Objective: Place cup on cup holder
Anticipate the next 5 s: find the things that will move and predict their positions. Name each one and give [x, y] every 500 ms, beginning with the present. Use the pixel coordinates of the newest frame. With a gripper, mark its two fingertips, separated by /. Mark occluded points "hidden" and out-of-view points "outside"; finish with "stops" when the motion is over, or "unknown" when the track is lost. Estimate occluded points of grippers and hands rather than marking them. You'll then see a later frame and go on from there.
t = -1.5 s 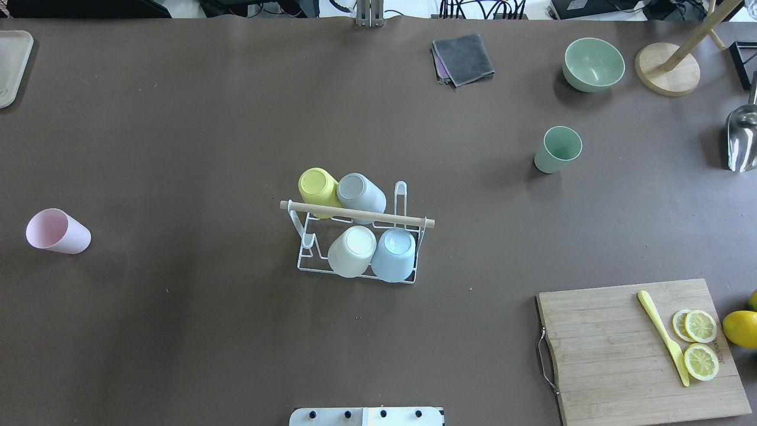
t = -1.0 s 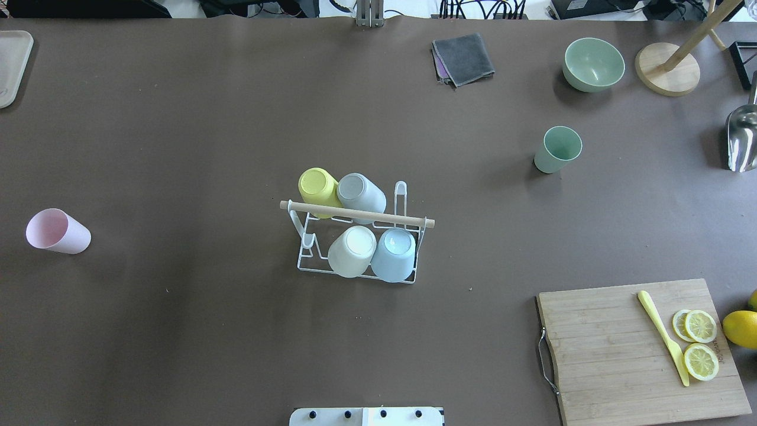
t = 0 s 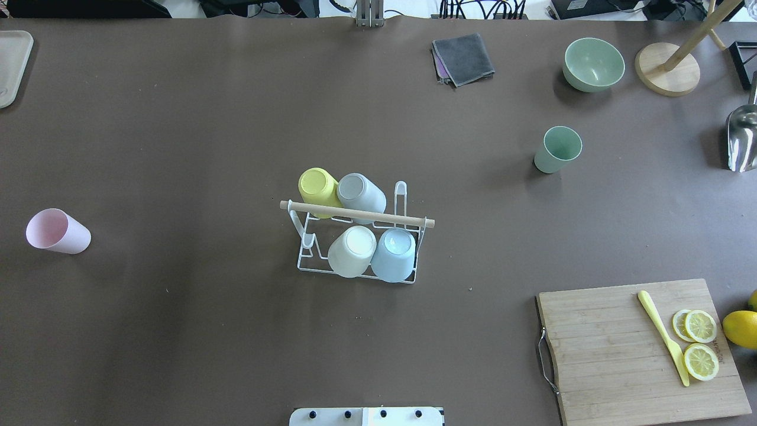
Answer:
robot's left gripper: outside outside outside outside outside outside/[30, 172] [2, 179]/[56, 188] [18, 197]/[71, 211] [9, 195]/[51, 218] [17, 197]/[51, 224] [31, 195]/[57, 225]
robot's right gripper: outside outside outside outside outside outside outside [688, 149]/[730, 133] [636, 118]/[679, 104] [596, 87]/[637, 76] [557, 66]/[598, 55]

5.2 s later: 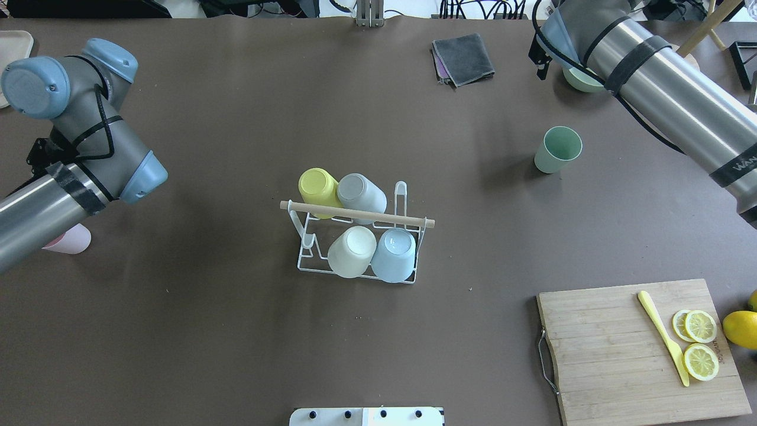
pink cup: [59, 232] [59, 232] [59, 232] [59, 232] [59, 232] [59, 232] [54, 232] [45, 218] [65, 201] [102, 200] [133, 211]
mint green cup: [558, 149] [558, 149] [558, 149] [558, 149] [558, 149] [558, 149] [558, 149] [559, 149] hidden hidden [549, 71]
robot's left gripper: [33, 190]/[59, 221] [44, 192]/[71, 221] [54, 201]/[79, 230] [53, 209]/[76, 239] [51, 223]/[73, 255] [45, 223]/[65, 254] [36, 227]/[53, 254] [28, 220]/[45, 245] [49, 192]/[69, 215] [97, 198]/[118, 219] [136, 214]/[154, 239]
robot's right gripper: [542, 80]/[582, 69] [526, 108]/[564, 97] [534, 117]/[571, 103] [531, 127]/[567, 112] [525, 146]/[560, 130] [530, 157]/[564, 139] [533, 163]/[565, 144] [536, 168]/[567, 149] [543, 164]/[566, 150] [541, 136]/[564, 122] [529, 85]/[552, 72]

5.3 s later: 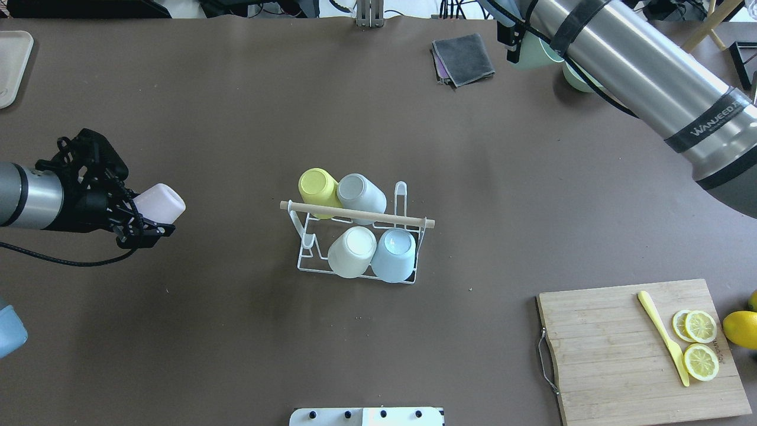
pink cup: [151, 209] [171, 189] [181, 184] [193, 188] [242, 211] [277, 231] [301, 239] [303, 236] [298, 225] [302, 227] [311, 243]
mint green cup: [539, 44] [495, 18] [419, 31] [407, 46] [380, 84] [374, 113] [383, 131] [389, 157] [388, 166] [384, 162] [379, 143]
robot's left gripper: [155, 201]/[174, 227] [178, 177]/[198, 206] [188, 167]/[212, 197] [199, 171]/[227, 198] [238, 189]/[268, 216] [279, 218]/[309, 245] [297, 222]/[328, 248] [296, 213]/[327, 238] [293, 205]/[324, 229] [294, 206]/[328, 232] [284, 201]/[326, 232]
robot's right gripper: [511, 58]/[534, 43] [470, 25]/[495, 9] [385, 28]/[412, 16] [381, 47]/[403, 34] [360, 76]/[381, 63] [357, 105]/[371, 91] [370, 123]/[381, 106] [377, 159]/[386, 139] [375, 164]/[384, 143] [370, 146]/[380, 126] [365, 140]/[375, 120]

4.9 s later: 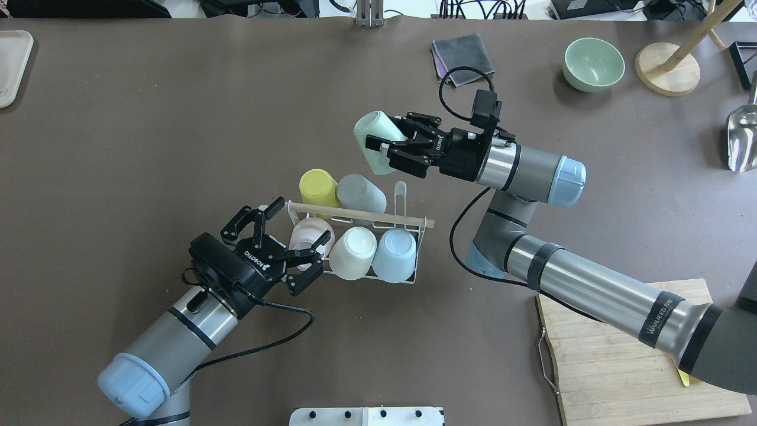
mint green cup: [380, 143] [378, 144] [377, 145] [375, 146] [381, 161] [384, 170] [385, 175] [387, 177] [391, 180] [394, 180] [401, 198]
robot's left gripper: [285, 202]/[327, 233] [248, 194]/[290, 227] [203, 177]/[242, 207] [127, 157]/[167, 179] outside/[49, 148] outside outside outside outside outside outside
robot's right gripper: [366, 139]/[376, 120] [363, 142]/[374, 123] [361, 136]/[372, 117] [361, 141]/[370, 122] [369, 155]/[377, 136] [370, 170]/[379, 151] [371, 173]/[380, 153] [374, 174]/[382, 155] [378, 176]/[385, 157] [381, 177]/[389, 156] [391, 162]/[401, 135]

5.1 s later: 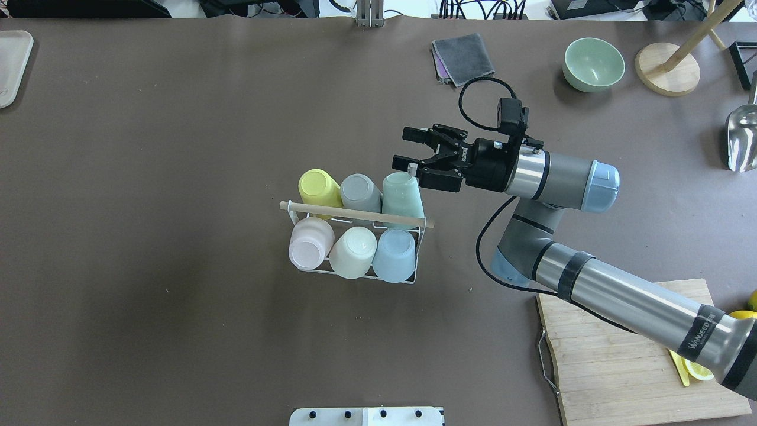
robot's right gripper: [392, 159]/[403, 132] [413, 99]/[432, 80] [436, 62]/[464, 52] [448, 54]/[484, 48] [489, 76]/[535, 72] [567, 123]/[620, 113] [649, 154]/[702, 134] outside outside outside outside

